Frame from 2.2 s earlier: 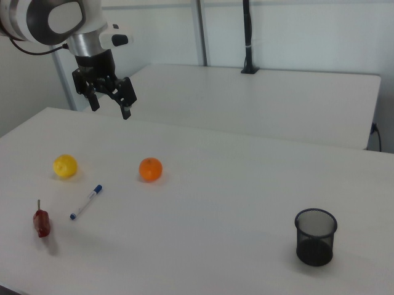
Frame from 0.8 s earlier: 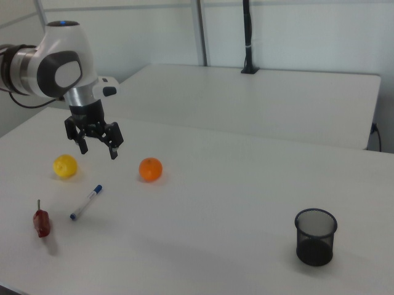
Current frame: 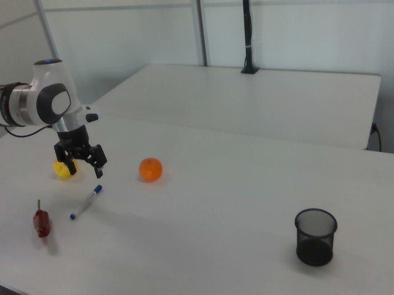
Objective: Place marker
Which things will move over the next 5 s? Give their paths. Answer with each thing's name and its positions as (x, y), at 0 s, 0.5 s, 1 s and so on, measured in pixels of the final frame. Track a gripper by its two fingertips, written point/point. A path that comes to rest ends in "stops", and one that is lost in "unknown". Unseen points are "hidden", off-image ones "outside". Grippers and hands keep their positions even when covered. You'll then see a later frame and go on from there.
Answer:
white marker with blue cap: (86, 202) (86, 202) (86, 202) (87, 202) (87, 203) (90, 181) (93, 154) (102, 135) (119, 126) (177, 136) (235, 146)
gripper: (99, 176)/(75, 173) (101, 185)/(77, 182) (104, 189)/(83, 186) (100, 195)/(85, 193) (93, 197)/(89, 197) (97, 186)/(93, 185) (101, 151)/(97, 150) (109, 128)/(105, 127) (129, 120)/(125, 119) (181, 111)/(177, 109) (242, 124)/(238, 121)

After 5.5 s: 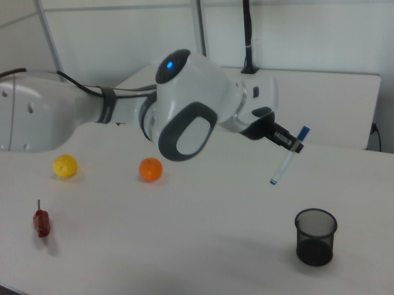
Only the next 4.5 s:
white marker with blue cap: (290, 155) (315, 184) (320, 201) (321, 215) (321, 229) stops
gripper: (297, 147)/(293, 144) (323, 175)/(319, 171) (334, 198)/(330, 195) (333, 200)/(324, 195) (338, 202)/(314, 188) (327, 189)/(301, 171) (253, 158)/(229, 140) (180, 132)/(157, 115) (136, 122)/(111, 111) (135, 128)/(107, 121)

